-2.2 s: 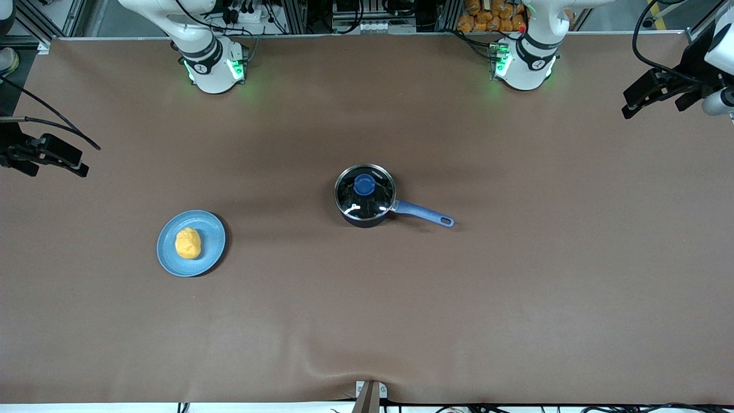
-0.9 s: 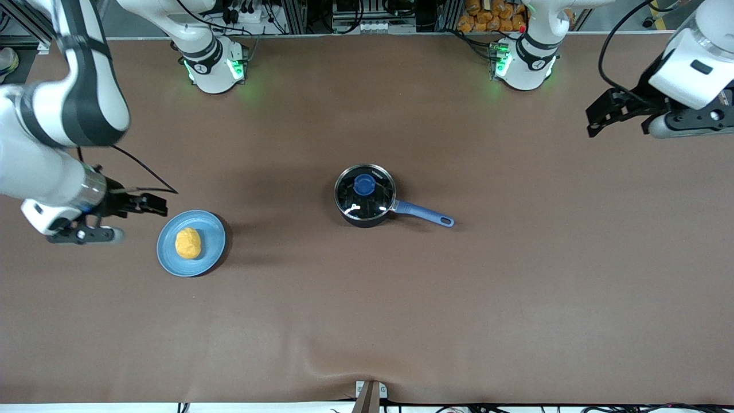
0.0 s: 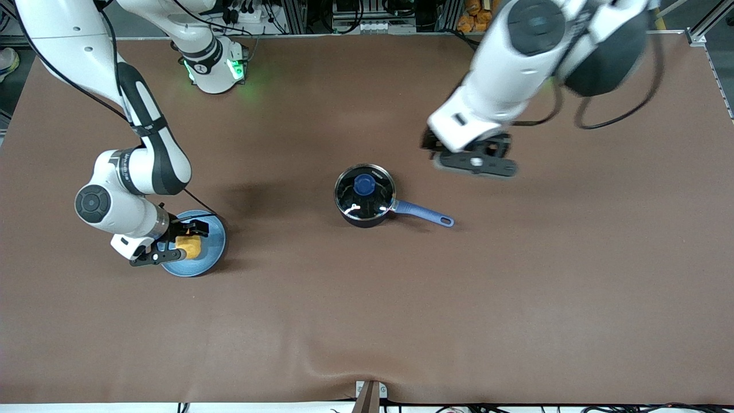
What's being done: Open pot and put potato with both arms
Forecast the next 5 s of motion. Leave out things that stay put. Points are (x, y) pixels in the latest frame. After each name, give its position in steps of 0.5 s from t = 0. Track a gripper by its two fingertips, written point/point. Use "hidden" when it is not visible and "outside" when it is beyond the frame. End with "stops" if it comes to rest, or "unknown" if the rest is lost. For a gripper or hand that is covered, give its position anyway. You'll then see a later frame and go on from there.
yellow potato: (188, 243) (188, 246) (185, 246) (183, 247) (182, 247) (178, 249) (181, 249) (220, 243) (255, 235) (309, 214) (356, 190)
glass lid with blue knob: (365, 192) (365, 192) (365, 192) (365, 192) (365, 192) (365, 192) (365, 192) (366, 193) (381, 197) (459, 210) (541, 232)
robot's left gripper: (434, 156)/(477, 163) (369, 172)/(408, 175) (351, 183)/(385, 188) (349, 183)/(383, 185) (347, 185)/(380, 185) (349, 185)/(381, 185) (351, 185)/(380, 185) (354, 186)/(374, 186) (361, 185)/(383, 185) (447, 204)/(472, 198) (542, 230)/(565, 224)
robot's right gripper: (175, 239)/(205, 234) (176, 245)/(205, 240) (171, 247)/(200, 242) (170, 247)/(199, 242) (176, 246)/(195, 243) (172, 248)/(191, 245) (170, 248)/(190, 246) (216, 241)/(235, 241) (248, 234)/(267, 234) (313, 213)/(332, 211) (347, 189)/(367, 184)

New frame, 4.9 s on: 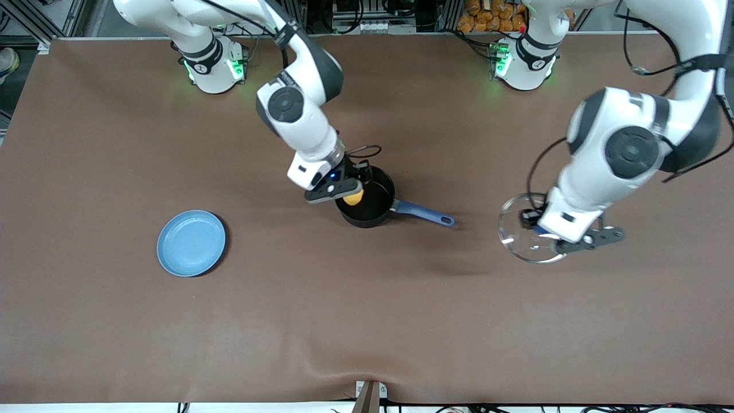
yellow potato: (353, 193) (363, 192) (369, 202) stops
glass lid with blue knob: (534, 228) (552, 236) (549, 234) (543, 234) stops
robot's left gripper: (529, 226)/(553, 220) (548, 234)/(569, 230) (544, 231)/(563, 228) (542, 236)/(568, 232) (573, 252)/(608, 246) (608, 229)/(653, 222) (626, 184)/(674, 176) (622, 170)/(671, 163) (613, 167)/(662, 161) (617, 165)/(667, 160) (634, 158)/(686, 154)
robot's right gripper: (344, 192)/(364, 187) (351, 192)/(369, 187) (359, 203)/(377, 198) (357, 204)/(374, 200) (358, 206)/(375, 202) (348, 208)/(378, 201) (282, 201)/(318, 201) (146, 228)/(188, 229) (51, 216)/(97, 221) (34, 181)/(78, 187) (41, 176)/(85, 181)

